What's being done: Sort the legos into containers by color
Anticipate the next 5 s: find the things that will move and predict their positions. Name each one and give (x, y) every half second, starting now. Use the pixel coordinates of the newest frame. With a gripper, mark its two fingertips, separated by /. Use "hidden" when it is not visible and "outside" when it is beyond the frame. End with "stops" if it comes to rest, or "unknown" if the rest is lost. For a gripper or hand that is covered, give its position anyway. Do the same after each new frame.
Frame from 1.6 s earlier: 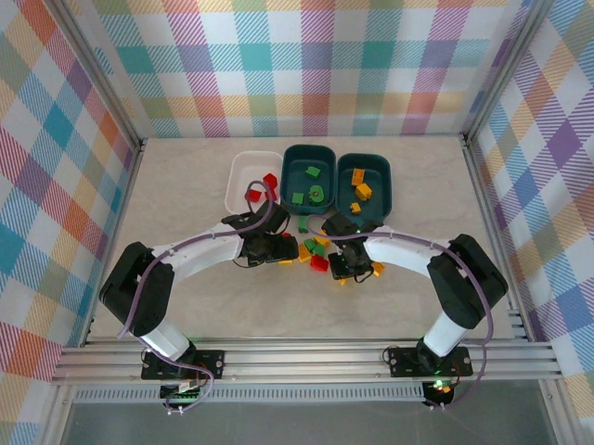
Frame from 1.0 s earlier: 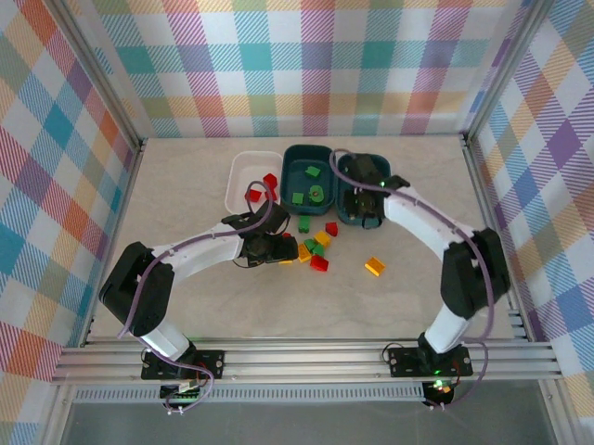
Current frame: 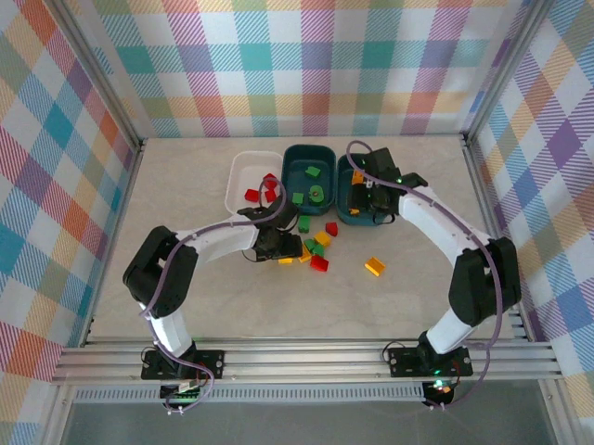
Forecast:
long yellow lego brick: (285, 257) (284, 256) (283, 255) (320, 231) (366, 201) stops
robot's left gripper: (271, 255)/(295, 253) (278, 252)/(292, 251) (275, 253)/(288, 252) (314, 212)/(326, 211) (357, 188)/(369, 188) (354, 184)/(377, 185) (265, 195)/(288, 185) (236, 238)/(258, 225) (238, 238)/(260, 226) (237, 242)/(259, 229) (216, 253)/(237, 238)
robot's right gripper: (355, 200)/(375, 202) (360, 210)/(381, 213) (360, 210)/(380, 213) (377, 212)/(398, 219) (389, 212)/(408, 221) (383, 208)/(403, 217) (323, 251)/(345, 244) (306, 266)/(327, 254) (298, 279)/(316, 266) (307, 274)/(317, 267) (298, 244)/(307, 239)

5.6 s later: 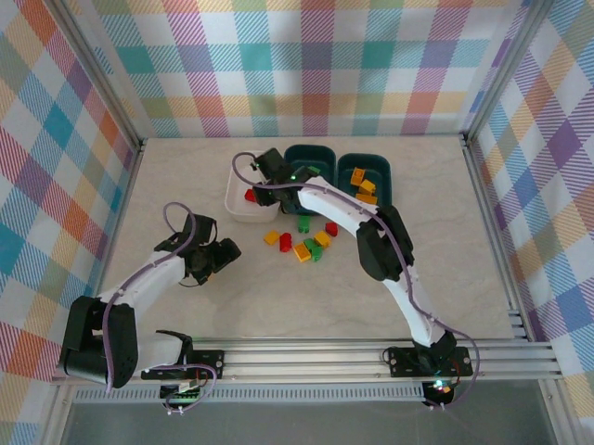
long yellow lego brick: hidden (375, 267) (375, 267) (376, 267) (380, 269) (378, 252) (365, 206) (355, 192) (345, 194) stops
robot's left gripper: (212, 271)/(233, 255) (218, 268)/(239, 252) (256, 259)/(279, 249) (268, 252)/(290, 244) (268, 252)/(291, 243) (268, 252)/(291, 244) (239, 249)/(261, 235) (239, 243)/(259, 229) (261, 241)/(281, 234) (248, 248)/(266, 240) (243, 248)/(261, 240)
robot's right gripper: (259, 194)/(269, 190) (260, 195)/(276, 188) (340, 244)/(370, 238) (363, 264)/(393, 263) (378, 261)/(406, 265) (378, 264)/(386, 267) (366, 204)/(374, 207) (354, 184)/(371, 188) (357, 204)/(374, 209) (313, 240)/(325, 239) (315, 232)/(326, 229)

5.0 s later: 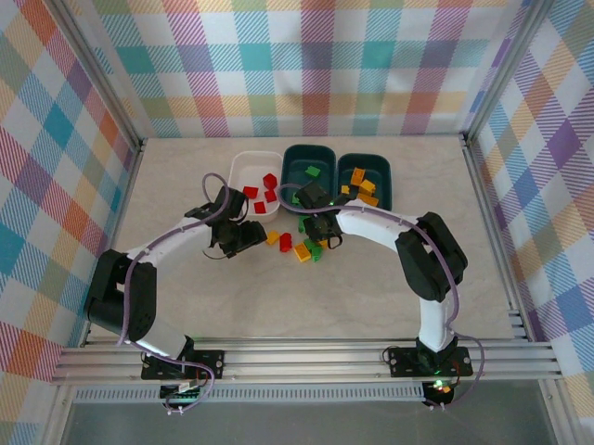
yellow lego brick: (322, 239) (322, 239) hidden (330, 230) (364, 199) hidden (367, 194) (367, 194) (367, 194) hidden hidden
robot's left gripper: (243, 248)/(261, 240) (244, 248)/(262, 239) (244, 250)/(262, 241) (246, 251)/(264, 242) (273, 245)/(292, 234) (279, 245)/(297, 232) (238, 242)/(255, 228) (236, 254)/(254, 240) (237, 254)/(255, 240) (258, 261)/(276, 249) (258, 259)/(277, 248)
robot's right gripper: (315, 232)/(326, 229) (311, 237)/(324, 233) (314, 241)/(324, 238) (317, 225)/(327, 223) (359, 189)/(375, 190) (333, 199)/(350, 198) (307, 250)/(324, 248) (315, 256)/(325, 254) (319, 253)/(327, 251) (318, 198)/(327, 198) (309, 179)/(327, 178)

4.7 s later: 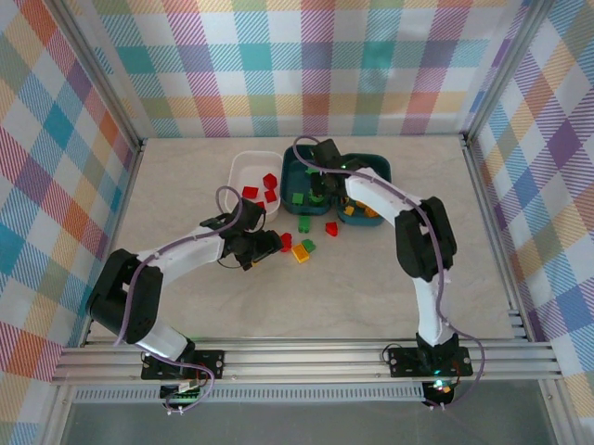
green lego brick: (303, 223) (303, 223) (303, 223) hidden hidden hidden hidden (301, 184) stops
robot's left gripper: (259, 260)/(277, 249) (258, 257)/(277, 246) (251, 255)/(270, 244) (248, 254)/(267, 242) (246, 255)/(265, 244) (246, 256)/(266, 245) stops
robot's right gripper: (319, 187)/(327, 186) (311, 182)/(328, 180) (296, 224)/(317, 222) (296, 227)/(312, 228) (304, 233)/(313, 233) (319, 187)/(329, 187) (313, 182)/(323, 182) (307, 187)/(325, 186) (307, 233)/(321, 229) (305, 248)/(317, 245) (313, 246)/(327, 245)

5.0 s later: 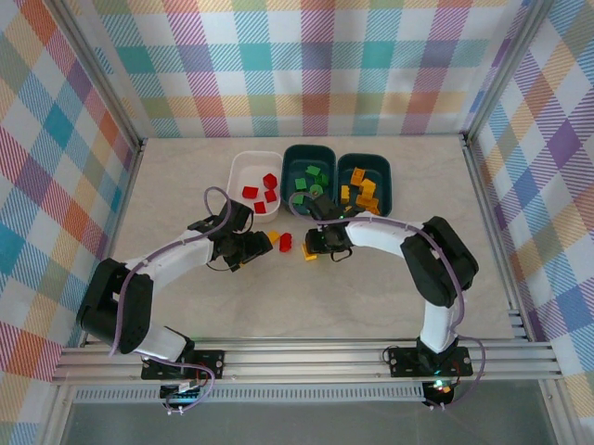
small green lego brick: hidden (323, 248) (325, 248) hidden hidden hidden hidden hidden (312, 181) stops
robot's left gripper: (246, 260)/(266, 249) (246, 260)/(266, 249) (248, 261)/(267, 250) (248, 260)/(268, 249) (248, 261)/(268, 250) (248, 256)/(267, 245) (271, 240)/(292, 235) (275, 248)/(294, 245) (282, 248)/(293, 246) (289, 241)/(298, 240) (250, 182)/(259, 179)
robot's right gripper: (313, 246)/(327, 245) (316, 246)/(331, 246) (318, 244)/(333, 245) (327, 244)/(340, 244) (326, 243)/(336, 242) (319, 215)/(329, 214) (312, 175)/(329, 175) (324, 184)/(344, 184) (335, 206)/(355, 206) (339, 211)/(358, 212) (320, 227)/(340, 227)

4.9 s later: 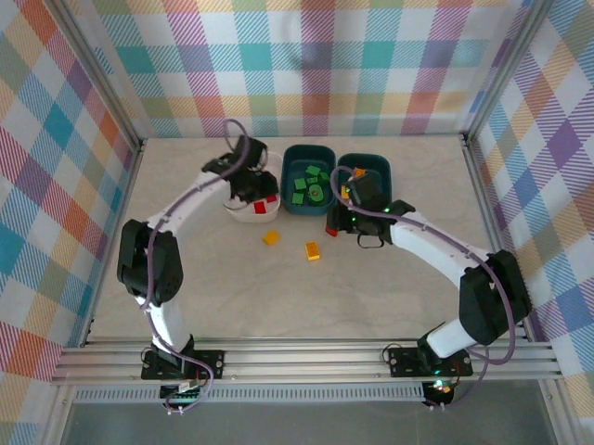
yellow lego brick: (313, 250) (313, 250) (313, 250) (331, 226) (349, 201) hidden (355, 198) stops
robot's left gripper: (263, 194)/(272, 191) (251, 181)/(262, 177) (241, 192)/(259, 184) (236, 238)/(255, 231) (252, 239)/(271, 238) (256, 237)/(274, 239) (264, 232)/(280, 233) (268, 234)/(286, 236) (270, 228)/(286, 229) (274, 226)/(286, 227) (287, 221)/(299, 222)
robot's right gripper: (331, 220)/(351, 221) (301, 244)/(324, 241) (302, 250)/(316, 247) (311, 226)/(321, 224) (350, 186)/(366, 187) (353, 192)/(373, 194) (356, 207)/(376, 211) stops

